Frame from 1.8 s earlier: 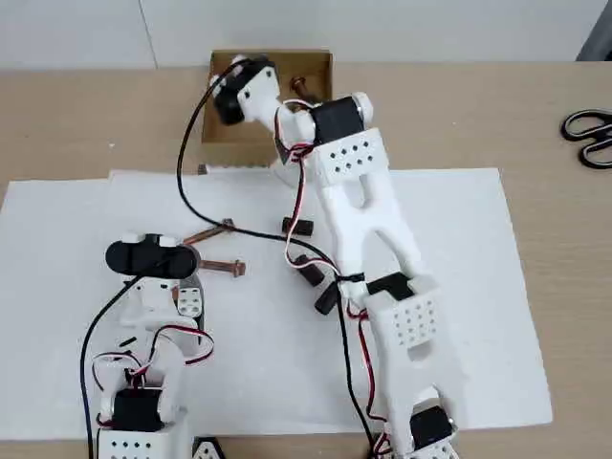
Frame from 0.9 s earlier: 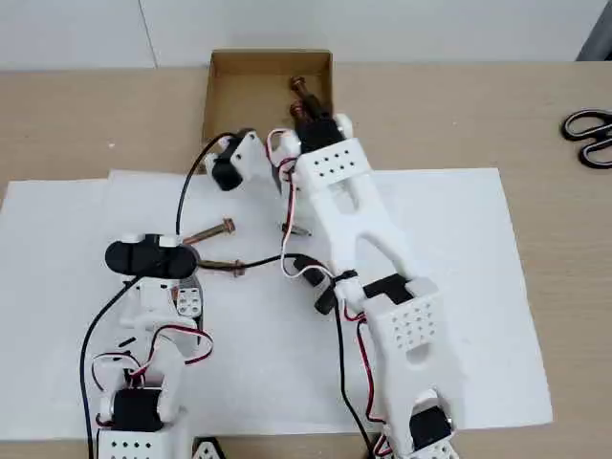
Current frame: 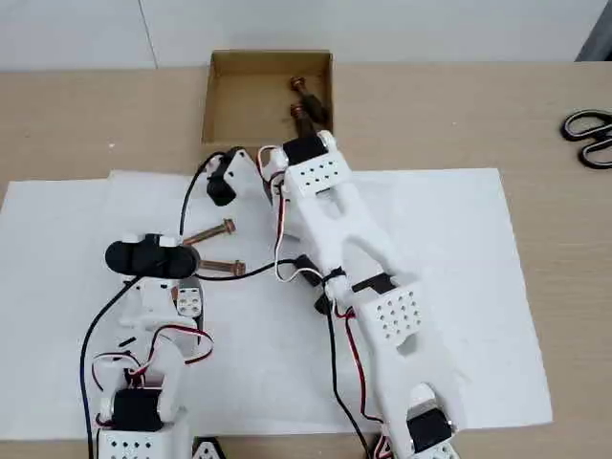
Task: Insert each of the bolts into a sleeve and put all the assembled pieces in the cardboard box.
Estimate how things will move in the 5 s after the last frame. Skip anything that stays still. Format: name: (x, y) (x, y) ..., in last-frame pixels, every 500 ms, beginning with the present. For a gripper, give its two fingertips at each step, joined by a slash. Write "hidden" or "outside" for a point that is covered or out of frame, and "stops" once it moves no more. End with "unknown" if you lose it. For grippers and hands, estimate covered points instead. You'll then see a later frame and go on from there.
left gripper: (184, 248)/(191, 248) (184, 248)/(191, 248) (181, 247)/(188, 247) (151, 252)/(161, 252) (134, 248)/(156, 246) (132, 251)/(164, 232) (128, 267)/(152, 230) (132, 261)/(156, 226) (137, 260)/(161, 225) (141, 269)/(166, 236) (144, 268)/(163, 256)
right gripper: (295, 236)/(300, 219) (301, 225)/(308, 208) (365, 187)/(379, 176) (423, 236)/(439, 230) (458, 270)/(476, 267) (459, 278)/(477, 274) (458, 279)/(476, 275) (457, 281)/(475, 277) (455, 283)/(473, 279) (455, 283)/(473, 279) (460, 275)/(478, 272)

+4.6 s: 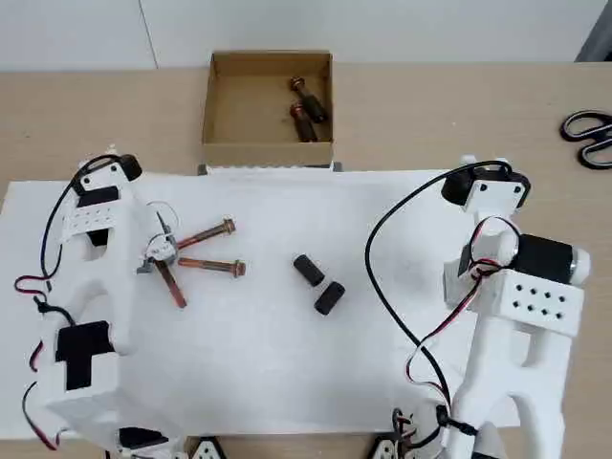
black sleeve: hidden hidden hidden (454, 265) hidden hidden (294, 296) (291, 296) stops
copper-colored bolt: (167, 278) (160, 278) (150, 253) (147, 233) (170, 234) (206, 242) (245, 257) (262, 264) (265, 265) stops
left gripper: (142, 271)/(166, 238) (144, 267)/(163, 260) (139, 241)/(156, 236) (138, 220)/(154, 217) (156, 222)/(172, 217) (186, 229)/(205, 222) (222, 241)/(243, 233) (237, 247)/(259, 238) (240, 246)/(262, 238) (240, 243)/(263, 235) (240, 241)/(263, 233)
right gripper: (455, 283)/(473, 279) (461, 273)/(479, 271) (452, 275)/(472, 271) (432, 275)/(453, 270) (368, 274)/(387, 266) (314, 291)/(332, 279) (293, 308)/(310, 294) (286, 308)/(304, 294) stops

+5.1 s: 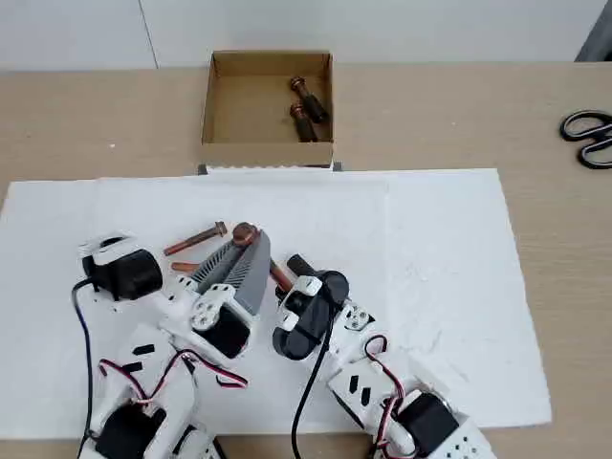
black sleeve: (288, 297) (287, 294) (287, 292) hidden hidden hidden hidden (318, 272) (348, 242) hidden hidden
copper-colored bolt: (267, 261) (263, 260) (269, 269) (284, 287) (289, 295) (293, 292) (297, 292) (321, 269) (351, 236) hidden hidden
left gripper: (240, 240)/(263, 232) (238, 242)/(259, 234) (246, 251)/(267, 243) (263, 270)/(284, 263) (270, 281)/(292, 278) (266, 274)/(290, 283) (226, 253)/(244, 256) (200, 244)/(212, 244) (198, 249)/(206, 250) stops
right gripper: (283, 310)/(300, 296) (282, 308)/(300, 294) (284, 307)/(301, 292) (284, 307)/(302, 292) (284, 306)/(301, 292) (289, 304)/(306, 290) (291, 302)/(308, 288) (310, 281)/(328, 269) (327, 207)/(345, 196) (304, 135)/(323, 124) (292, 122)/(314, 109)

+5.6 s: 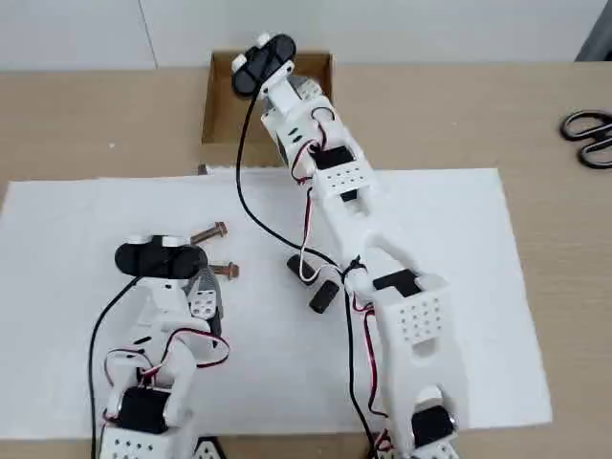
left gripper: (193, 249)/(201, 250) (191, 249)/(198, 249) (188, 249)/(196, 249) (186, 249)/(194, 249) (186, 249)/(194, 249) (186, 249)/(193, 249) (186, 249)/(194, 249) (186, 249)/(194, 249) (186, 249)/(194, 249) (188, 255)/(196, 255) (172, 246)/(182, 246)
right gripper: (277, 107)/(302, 92) (289, 156)/(311, 139) (300, 204)/(320, 186) (308, 246)/(326, 226) (302, 262)/(321, 240) (297, 277)/(316, 254) (295, 276)/(309, 263) (292, 270)/(305, 256) (291, 236)/(304, 223) (366, 257)/(380, 245) (407, 289)/(424, 279)

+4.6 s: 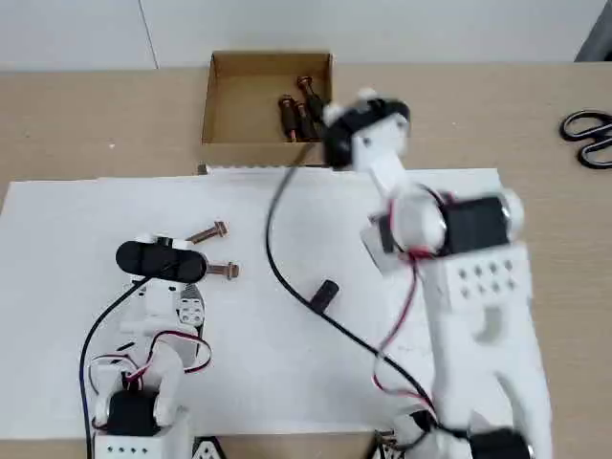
copper-colored bolt: (196, 239) (196, 239) (196, 239) (197, 241) (198, 245) (199, 249) (199, 249) (199, 249) (194, 244) (183, 224) (187, 212)
left gripper: (188, 256)/(196, 256) (167, 244)/(179, 244) (173, 221)/(195, 231) (179, 212)/(204, 228) (185, 214)/(206, 232) (190, 216)/(209, 235) (193, 227)/(211, 248) (198, 237)/(213, 256) (202, 232)/(211, 247) (189, 210)/(200, 221) (183, 201)/(199, 206)
right gripper: (381, 261)/(395, 250) (414, 296)/(431, 287) (419, 298)/(436, 289) (421, 299)/(438, 290) (421, 299)/(438, 290) (421, 299)/(438, 290) (421, 299)/(438, 290) (421, 299)/(438, 290) (421, 299)/(438, 290) (424, 291)/(442, 283) (425, 276)/(445, 272)

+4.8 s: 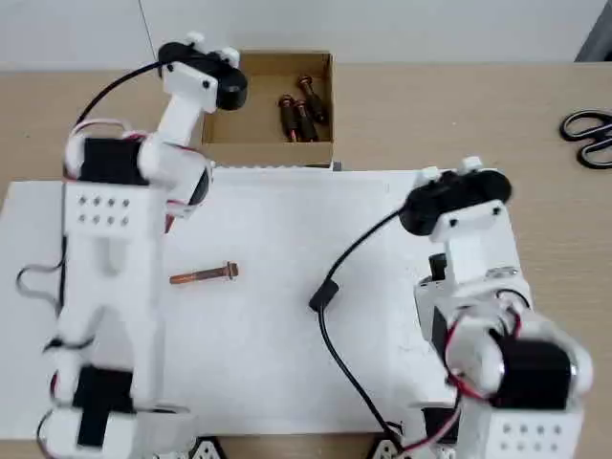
black sleeve: (438, 267) (430, 265) (343, 276) (292, 296) (279, 305) (278, 303) (281, 302) hidden hidden hidden hidden
copper-colored bolt: (176, 207) (204, 220) (204, 243) (224, 255) (243, 262) (255, 274) (266, 290) (272, 304) (276, 307) (291, 299) (329, 275)
left gripper: (174, 193)/(188, 201) (196, 212)/(215, 214) (186, 233)/(208, 227) (202, 245)/(224, 235) (221, 251)/(243, 241) (233, 261)/(255, 253) (244, 277)/(267, 271) (252, 289)/(275, 284) (241, 291)/(269, 289) (215, 283)/(235, 281) (189, 268)/(201, 268)
right gripper: (428, 278)/(448, 273) (419, 273)/(441, 269) (335, 286)/(354, 276) (286, 308)/(303, 294) (274, 317)/(292, 302) (274, 314)/(291, 300) (274, 314)/(292, 299) (271, 319)/(288, 305) (274, 319)/(291, 305) (284, 310)/(302, 296) (318, 286)/(338, 274)

